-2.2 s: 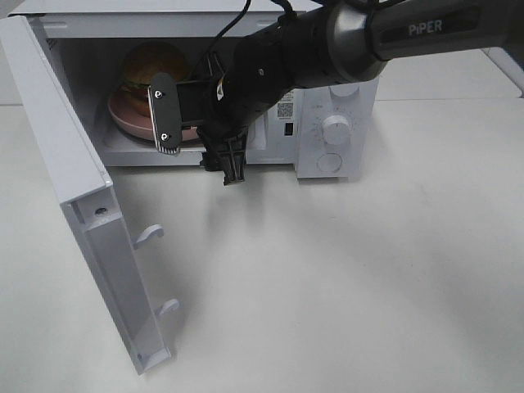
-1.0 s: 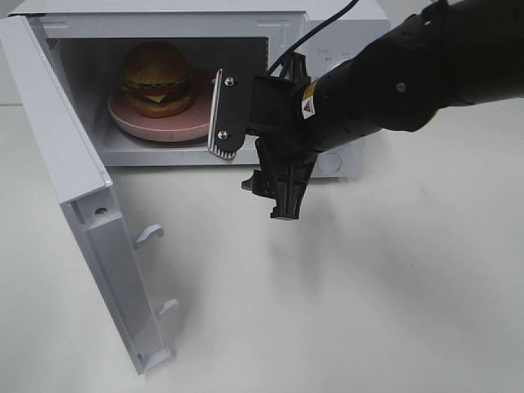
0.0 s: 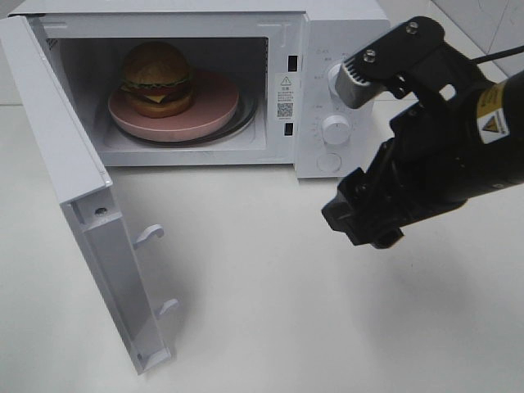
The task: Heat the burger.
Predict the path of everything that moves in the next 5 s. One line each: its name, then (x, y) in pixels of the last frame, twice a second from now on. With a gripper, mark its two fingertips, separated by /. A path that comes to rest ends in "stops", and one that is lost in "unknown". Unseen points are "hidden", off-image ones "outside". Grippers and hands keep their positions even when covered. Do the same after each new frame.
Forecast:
right gripper: (324, 214)/(341, 192) (419, 265)/(432, 252) (489, 264)/(498, 257) outside outside outside outside outside outside outside outside

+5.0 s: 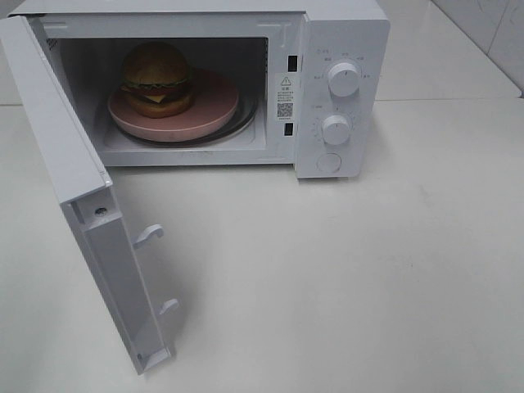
white microwave door: (80, 190) (80, 190) (80, 190) (80, 190) (80, 190) (90, 186) (117, 171) (147, 145) (160, 124) (165, 108) (165, 102)
left gripper: outside outside outside outside outside outside (73, 140)/(77, 150) (121, 121)/(126, 131) (173, 94)/(178, 103) (210, 74)/(216, 82) (237, 67)/(242, 75)

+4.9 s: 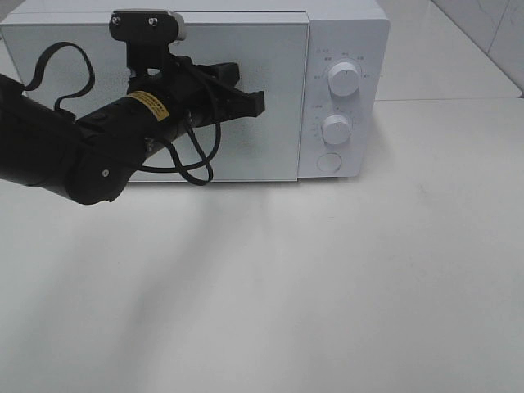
left gripper: (232, 66)/(238, 75) (253, 70)/(259, 78) (269, 150)/(282, 161) (237, 239)/(245, 247) (130, 219)/(135, 228) (2, 174)/(6, 182) outside outside outside outside outside

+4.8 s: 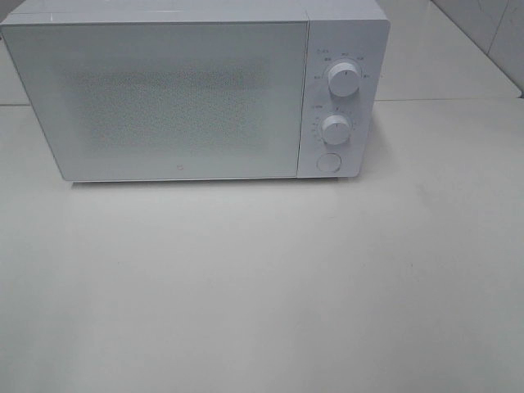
right gripper: outside outside outside outside outside outside outside (468, 56)/(477, 43) (468, 88)/(503, 82) (453, 127)/(512, 129) (391, 157)/(458, 160)

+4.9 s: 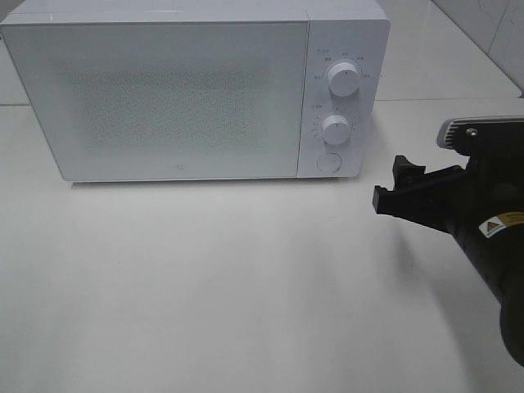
right gripper: (399, 159)/(467, 162) (358, 148)/(422, 150) (323, 136)/(385, 138) (309, 132)/(372, 132) (306, 131)/(369, 132) (304, 131)/(366, 131) (304, 130)/(364, 130) (305, 127)/(364, 127) (312, 126)/(358, 126) (322, 126)/(350, 130) (326, 121)/(346, 137)

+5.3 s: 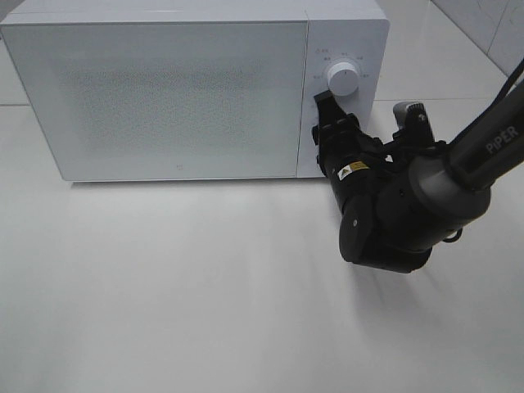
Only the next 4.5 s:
right gripper: (332, 117)/(341, 142) (338, 116)/(332, 142) (338, 116)/(332, 142) (338, 114)/(331, 150) (338, 114)/(334, 157) (344, 121)/(355, 166) (350, 127)/(375, 174) (328, 168)/(357, 171) (361, 226)/(379, 217) (407, 266)/(414, 254)

